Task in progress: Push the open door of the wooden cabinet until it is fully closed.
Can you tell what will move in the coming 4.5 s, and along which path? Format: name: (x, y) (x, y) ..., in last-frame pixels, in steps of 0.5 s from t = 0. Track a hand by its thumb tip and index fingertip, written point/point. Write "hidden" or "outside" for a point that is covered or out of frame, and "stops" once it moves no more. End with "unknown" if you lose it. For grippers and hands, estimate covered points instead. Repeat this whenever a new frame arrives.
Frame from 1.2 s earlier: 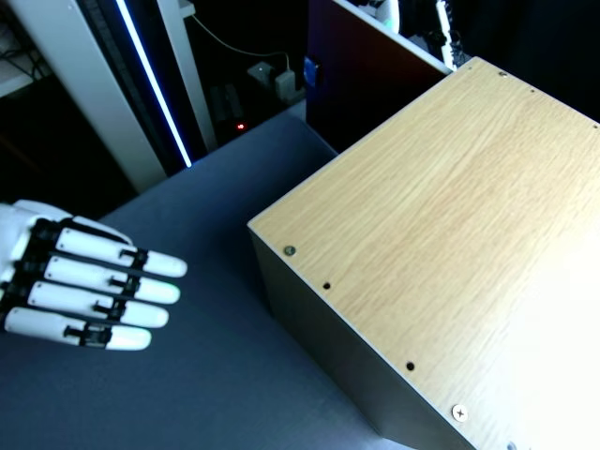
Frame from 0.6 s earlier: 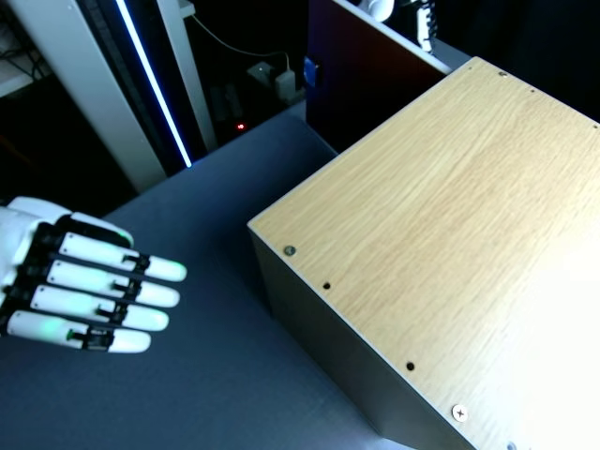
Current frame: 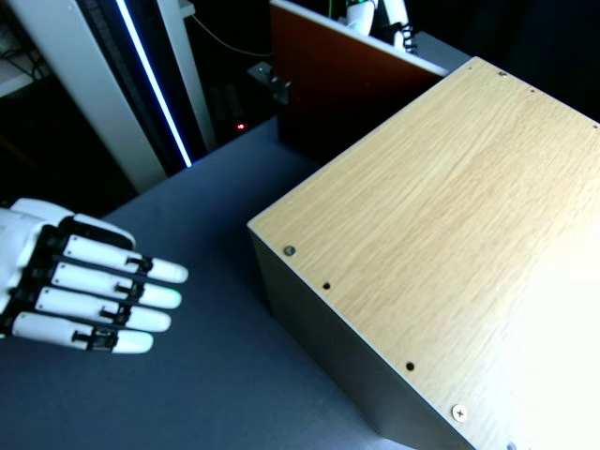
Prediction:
red-brown cabinet door: (350, 105) (330, 127) (325, 137) (324, 150) (327, 169) hidden hidden hidden hidden hidden
left robot hand: (133, 243)/(187, 275) (133, 245)/(186, 277) (134, 244)/(187, 275) (135, 243)/(187, 277) (136, 245)/(188, 278) (137, 247)/(188, 279) (135, 248)/(187, 281) (133, 240)/(184, 273) (131, 227)/(183, 259) (129, 216)/(181, 247)
right robot hand: (356, 37)/(403, 67) (322, 54)/(366, 84) (304, 71)/(351, 104) (299, 90)/(345, 120) (305, 110)/(349, 140) (320, 129)/(357, 155) (324, 118)/(355, 155) (331, 88)/(364, 131) (343, 49)/(384, 93) (352, 19)/(399, 63)

